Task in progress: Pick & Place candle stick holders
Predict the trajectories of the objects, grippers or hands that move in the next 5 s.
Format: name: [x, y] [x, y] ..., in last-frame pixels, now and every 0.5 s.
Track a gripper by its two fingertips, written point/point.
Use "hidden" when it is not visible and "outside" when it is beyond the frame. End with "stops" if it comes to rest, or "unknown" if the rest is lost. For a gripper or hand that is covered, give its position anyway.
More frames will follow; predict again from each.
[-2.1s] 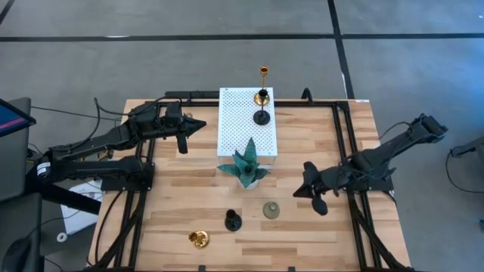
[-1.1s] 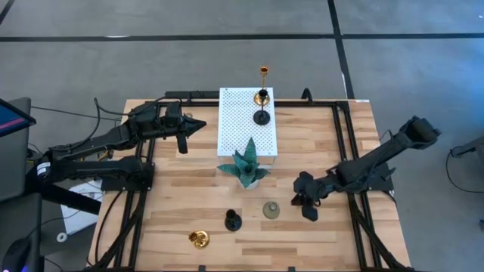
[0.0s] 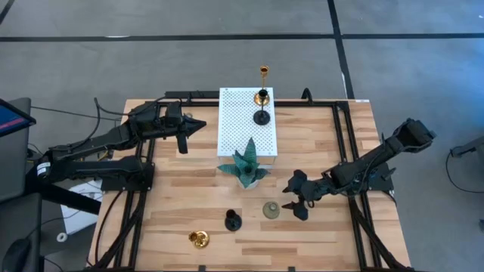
green glass candle holder: [271, 210] [271, 210] [271, 210] [271, 210] [271, 210] [274, 209] [279, 195] [279, 165] [270, 143] [265, 136] [265, 137]
robot's right gripper: [282, 207]/[282, 193] [281, 208]/[282, 193] [281, 212]/[280, 197] [279, 217]/[276, 200] [267, 221]/[266, 205] [266, 215]/[266, 208] [271, 201]/[271, 194] [270, 172]/[271, 165] [262, 138]/[265, 132] [254, 130]/[258, 125] [252, 131]/[255, 126]

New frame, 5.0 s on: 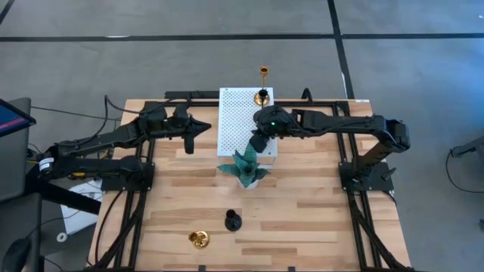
robot's left gripper: [210, 125]/[210, 125] [210, 125]/[210, 125] [210, 125]/[210, 125] [210, 125]/[210, 125] [210, 125]/[210, 125] [210, 125]/[210, 126] [211, 132]/[211, 132] [209, 133]/[209, 133] [194, 125]/[194, 125] stops
robot's right gripper: [252, 131]/[255, 126] [253, 132]/[257, 127] [253, 132]/[258, 126] [254, 136]/[261, 126] [270, 137]/[273, 126] [293, 156]/[290, 144] [293, 163]/[293, 162] [294, 153]/[294, 153] [307, 139]/[307, 139] [299, 154]/[299, 154] [293, 162]/[293, 162]

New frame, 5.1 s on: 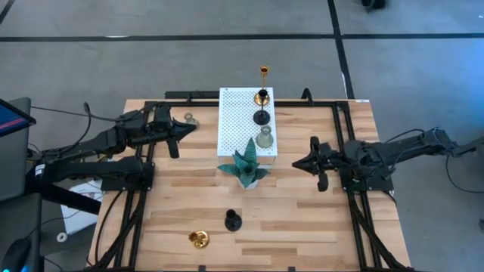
robot's left gripper: [195, 125]/[195, 125] [201, 148]/[201, 148] [207, 167]/[207, 167] [187, 158]/[187, 158] [183, 178]/[183, 178] [183, 201]/[183, 201] [180, 222]/[180, 222] [185, 221]/[185, 221] [187, 222]/[187, 222] [193, 222]/[189, 228] [198, 226]/[189, 239]
robot's right gripper: [292, 165]/[292, 165] [291, 167]/[291, 167] [291, 160]/[291, 160] [291, 158]/[291, 158] [291, 154]/[291, 154] [291, 151]/[291, 151] stops

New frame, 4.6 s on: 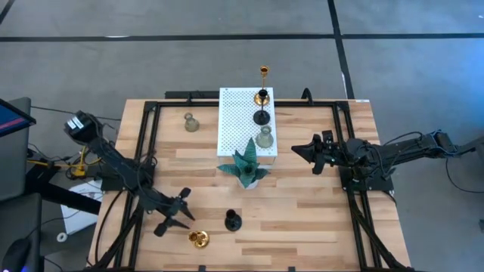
short gold candlestick holder: [199, 239] [199, 239] [199, 239] [199, 239] [199, 239] [203, 226] [196, 199] [189, 166] [186, 135] [201, 116] [211, 102]
robot's left gripper: [194, 222]/[189, 229] [199, 226]/[190, 239] [203, 234]/[194, 246] [203, 239]/[198, 246] [202, 240]/[202, 241] [206, 227]/[206, 227] [197, 193]/[197, 194] [192, 162]/[192, 162] [185, 127]/[186, 128] [201, 110]/[202, 110] [212, 98]/[212, 98]

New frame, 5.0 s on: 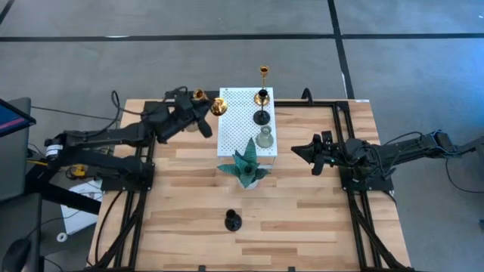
short gold candlestick holder: [211, 102] [219, 85] [226, 82] [234, 80] [234, 83] [236, 88] stops
robot's left gripper: [212, 98]/[212, 98] [220, 81]/[220, 82] [227, 81]/[227, 81] [235, 77]/[235, 78] [235, 81]/[236, 82] [239, 87]/[239, 87] [239, 87]/[240, 88] [237, 84]/[240, 88] [235, 82]/[241, 90] [223, 86]/[228, 95] [216, 83]/[221, 93]
robot's right gripper: [291, 148]/[291, 148] [292, 141]/[292, 141] stops

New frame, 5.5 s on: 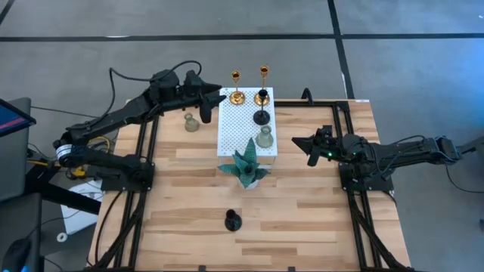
robot's left gripper: [220, 87]/[224, 96] [223, 92]/[226, 101] [224, 95]/[228, 105] [224, 95]/[228, 104] [210, 95]/[213, 103] [200, 109]/[203, 113] [206, 139]/[206, 139] [210, 163]/[210, 163] [208, 186]/[208, 186] [207, 202]/[207, 202] [214, 207]/[213, 207]

